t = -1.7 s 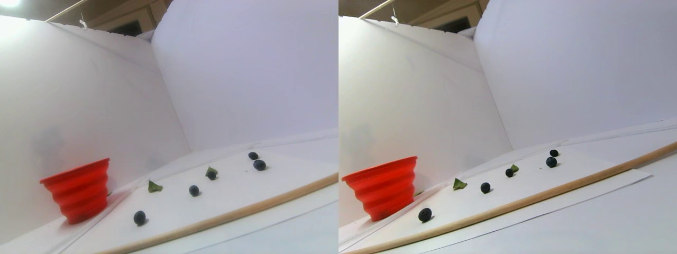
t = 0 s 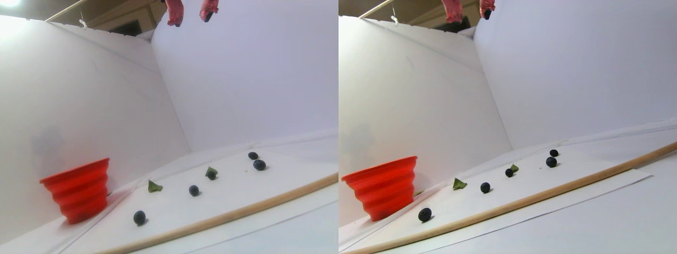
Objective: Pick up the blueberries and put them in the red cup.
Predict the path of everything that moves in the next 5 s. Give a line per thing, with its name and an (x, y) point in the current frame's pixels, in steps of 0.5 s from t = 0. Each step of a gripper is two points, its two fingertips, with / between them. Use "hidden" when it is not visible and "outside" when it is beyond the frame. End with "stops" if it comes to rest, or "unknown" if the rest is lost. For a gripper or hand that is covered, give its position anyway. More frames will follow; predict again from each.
black gripper with pink fingertips: (178, 25)/(205, 20) (195, 47)/(222, 40) (204, 66)/(231, 59) (214, 82)/(239, 76) (220, 96)/(245, 89) (226, 109)/(250, 102) (231, 121)/(254, 114) (234, 130)/(257, 122) (238, 139)/(259, 131) (240, 147)/(261, 139) (241, 154)/(261, 145)

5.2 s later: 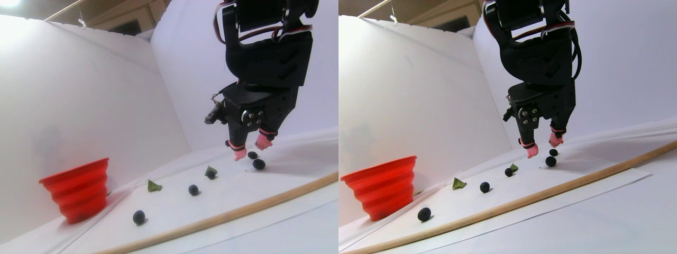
blueberry: (259, 165) (259, 165) (259, 165) (259, 165) (258, 163) (256, 160) (254, 157) (235, 143) (212, 134) (189, 130) (167, 125)
black gripper with pink fingertips: (241, 157)/(261, 147) (242, 164)/(261, 153) (246, 167)/(264, 156) (249, 170)/(266, 159) (248, 168)/(265, 158) (246, 165)/(262, 156) (244, 162)/(260, 153) (226, 148)/(241, 141) (204, 138)/(219, 131) (182, 134)/(197, 128) (160, 127)/(175, 124)

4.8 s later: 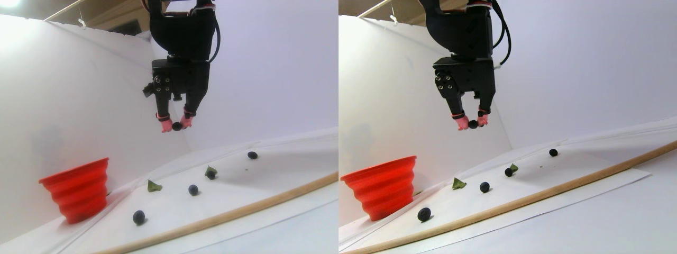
blueberry: (177, 126) (153, 123) (135, 114) (119, 117) (103, 120) (87, 123) (84, 130) (83, 137) hidden hidden hidden
black gripper with pink fingertips: (169, 129)/(184, 125) (146, 125)/(161, 122) (128, 115)/(143, 114) (112, 118)/(127, 117) (96, 120)/(110, 120) (79, 123)/(94, 123) (76, 130)/(91, 130) (75, 137)/(90, 137) (71, 137)/(90, 139) (67, 143)/(89, 145) (80, 145)/(101, 146)

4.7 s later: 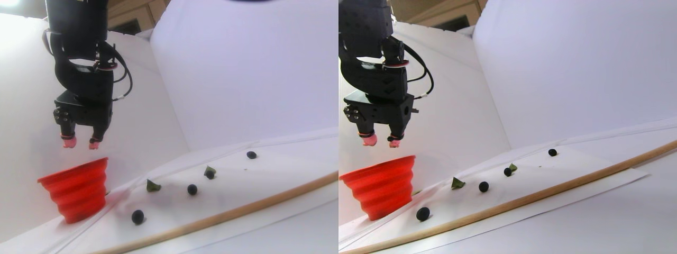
black gripper with pink fingertips: (71, 146)/(92, 148) (86, 144)/(107, 144) (100, 143)/(121, 141) (109, 149)/(130, 145) (113, 160)/(135, 153) (116, 166)/(138, 157) (117, 184)/(140, 172) (118, 207)/(143, 193) (119, 219)/(145, 204) (121, 221)/(146, 206) (123, 226)/(147, 211)

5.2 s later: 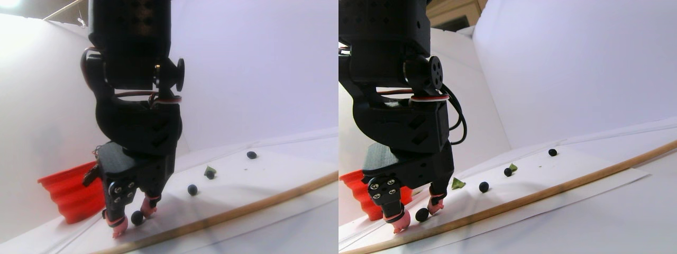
blueberry: (137, 218) (139, 217) (139, 208) (136, 187) (126, 162) (110, 148) (93, 139) (84, 136) (78, 142) (76, 147) (75, 156)
black gripper with pink fingertips: (123, 232)/(147, 215) (129, 226)/(147, 214) (131, 215)/(147, 204) (127, 193)/(143, 184) (118, 167)/(134, 160) (102, 150)/(118, 146) (85, 141)/(101, 138) (75, 138)/(92, 135) (70, 145)/(87, 141) (67, 150)/(83, 146) (65, 152)/(83, 148)

